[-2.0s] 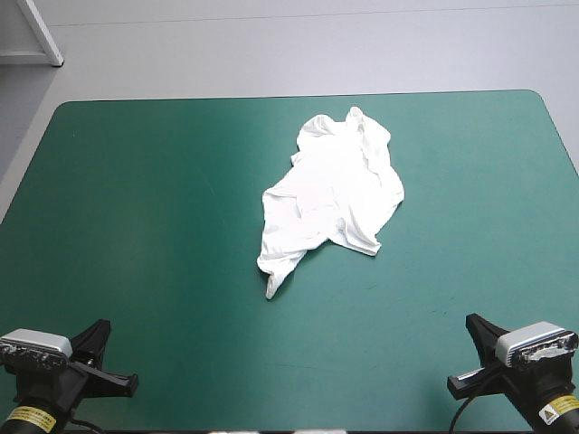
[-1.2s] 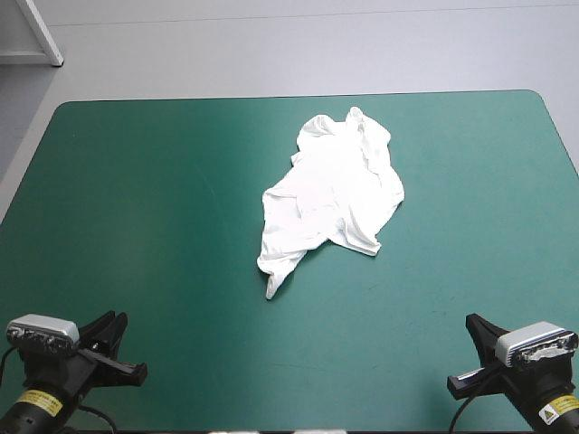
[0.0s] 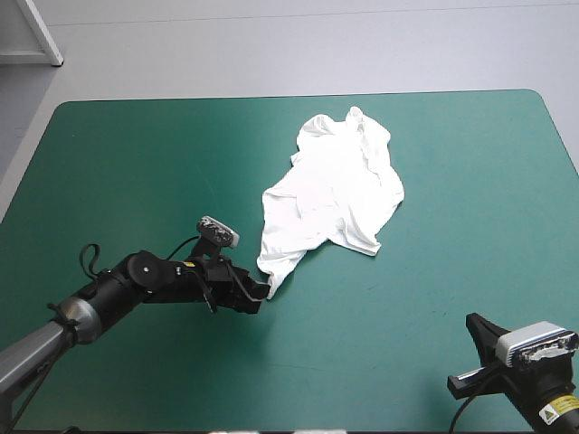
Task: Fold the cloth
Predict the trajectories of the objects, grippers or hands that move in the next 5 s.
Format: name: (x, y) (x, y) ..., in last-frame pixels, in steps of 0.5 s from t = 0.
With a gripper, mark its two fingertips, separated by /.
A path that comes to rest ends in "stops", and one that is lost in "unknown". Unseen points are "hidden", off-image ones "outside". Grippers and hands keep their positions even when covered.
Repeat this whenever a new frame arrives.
white T-shirt: (330, 192) (330, 192) (330, 192) (330, 192) (330, 192) (330, 192) (330, 192) (331, 186) (316, 156) (310, 104) (316, 156)
left gripper: (267, 286)/(264, 295) (284, 275)/(292, 286) (280, 269)/(290, 279) (276, 263)/(289, 273) (279, 265)/(289, 273) (281, 268)/(289, 273) (282, 269)/(289, 273) (265, 256)/(272, 262) (198, 189)/(203, 194) (109, 73)/(114, 78) (9, 42)/(10, 48)
right gripper: (468, 316)/(475, 314) (468, 316)/(475, 314) (438, 247)/(442, 240) (409, 179)/(409, 166) (393, 161)/(396, 148) (378, 144)/(382, 130) (373, 137)/(376, 129) (376, 120)/(378, 114) (393, 65)/(396, 60) (445, 7)/(450, 6) (544, 20)/(550, 10)

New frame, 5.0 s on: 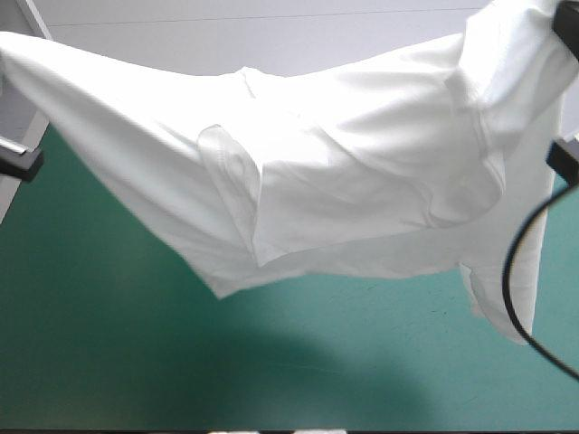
white T-shirt: (317, 163) (263, 296) (299, 303) (299, 250) (299, 254) (299, 254) (299, 254) (300, 253) (300, 253) (301, 252) (303, 242)
left gripper: (0, 41)/(0, 47) (0, 116)/(0, 124) (142, 176)/(146, 182) (165, 134)/(169, 141) (176, 141)/(185, 158) (162, 221)/(175, 233) (178, 370)/(191, 382) (181, 366)/(192, 376) (184, 363)/(192, 370) (186, 357)/(192, 361) (178, 314)/(184, 318)
right gripper: (554, 23)/(559, 11) (488, 182)/(492, 173) (420, 203)/(423, 197) (397, 146)/(401, 138) (391, 142)/(401, 124) (419, 132)/(422, 114) (427, 140)/(426, 122) (426, 140)/(425, 122) (426, 140)/(425, 122) (426, 145)/(425, 127) (434, 214)/(435, 193)

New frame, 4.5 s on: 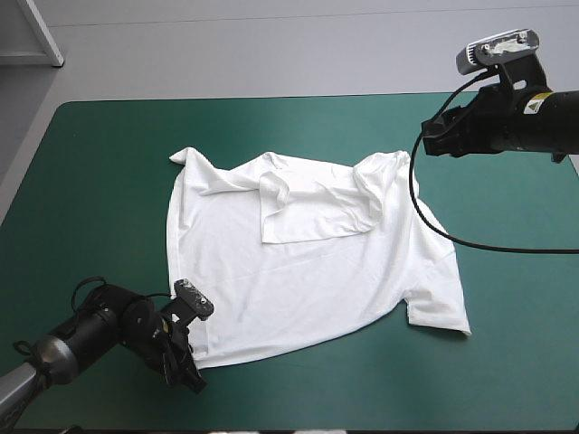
white T-shirt: (300, 252) (303, 243) (305, 234) (306, 232) (306, 233) (306, 197) (307, 140) (295, 190) (312, 210) (321, 217) (320, 219)
left gripper: (186, 360)/(193, 364) (179, 317)/(184, 321) (171, 274)/(176, 278) (171, 266)/(176, 270) (171, 266)/(176, 270) outside outside outside (111, 36)/(115, 42) (142, 72)/(146, 77) (149, 93)/(156, 99)
right gripper: (425, 140)/(424, 122) (434, 209)/(434, 188) (442, 279)/(444, 255) (433, 307)/(437, 282) (431, 309)/(434, 296) outside outside outside (470, 12)/(473, 6) (428, 55)/(431, 49) (403, 87)/(407, 78)

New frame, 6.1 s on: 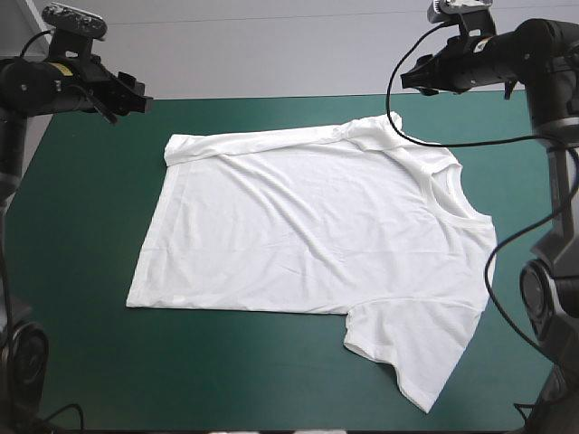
white T-shirt: (321, 231) (321, 231) (321, 231) (322, 231) (325, 228) (345, 226) (374, 224) (402, 222) stops
left gripper: (127, 75)/(144, 87) (129, 170)/(147, 178) (146, 214)/(162, 219) (149, 215)/(166, 220) (150, 217)/(168, 222) (149, 218)/(168, 224) (147, 218)/(166, 225) (146, 218)/(165, 226) (180, 206)/(194, 213) (224, 193)/(235, 202) (239, 174)/(250, 187)
right gripper: (415, 85)/(420, 60) (436, 213)/(441, 187) (453, 298)/(456, 273) (463, 313)/(465, 291) (480, 284)/(482, 273) (509, 257)/(510, 249) (544, 233)/(545, 221) (576, 208)/(576, 192) (485, 166)/(492, 136) (423, 191)/(434, 162) (428, 194)/(438, 166)

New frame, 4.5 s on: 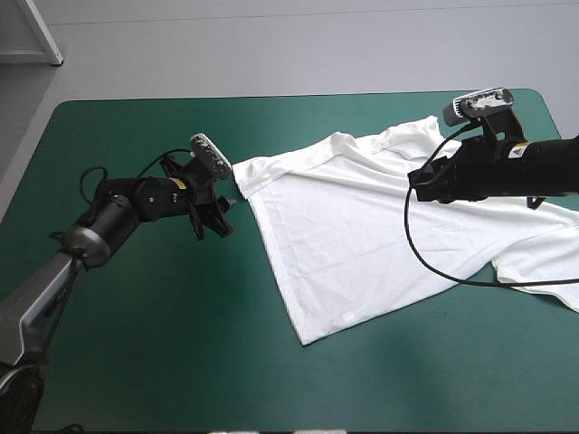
white T-shirt: (402, 222) (402, 222) (402, 222) (402, 222) (402, 222) (402, 222) (402, 222) (402, 222) (402, 221) (404, 219) (408, 209)
left gripper: (223, 194)/(234, 203) (239, 175)/(249, 187) (245, 174)/(256, 188) (252, 174)/(262, 188) (255, 177)/(260, 183) (252, 175)/(257, 180) (251, 176)/(255, 182) (250, 178)/(254, 183) (249, 179)/(253, 184) (247, 178)/(252, 184) (232, 158)/(236, 164)
right gripper: (422, 191)/(433, 162) (428, 194)/(438, 166) (426, 193)/(437, 165) (425, 193)/(436, 165) (425, 194)/(435, 167) (414, 210)/(425, 186) (372, 257)/(385, 241) (331, 303)/(345, 295) (301, 337)/(315, 335) (315, 315)/(320, 313) (355, 250)/(359, 246)

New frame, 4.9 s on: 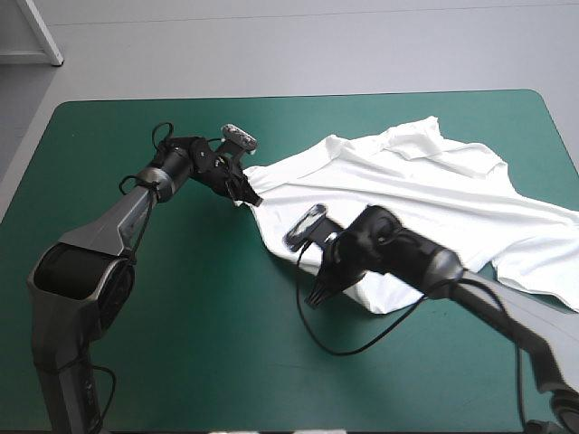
white T-shirt: (407, 214) (411, 196) (375, 143) (326, 109) (299, 125) (317, 173) (331, 64) (325, 85) (315, 139) (310, 198) (309, 232)
left gripper: (242, 176)/(247, 182) (204, 110)/(207, 115) (151, 26)/(154, 33) outside outside outside outside outside (161, 199)/(165, 204) (144, 270)/(148, 275) (136, 328)/(140, 333)
right gripper: (331, 270)/(336, 267) (417, 196)/(421, 191) (487, 75)/(491, 68) outside outside outside outside outside (446, 222)/(450, 216) (456, 293)/(460, 287) (461, 345)/(466, 340)

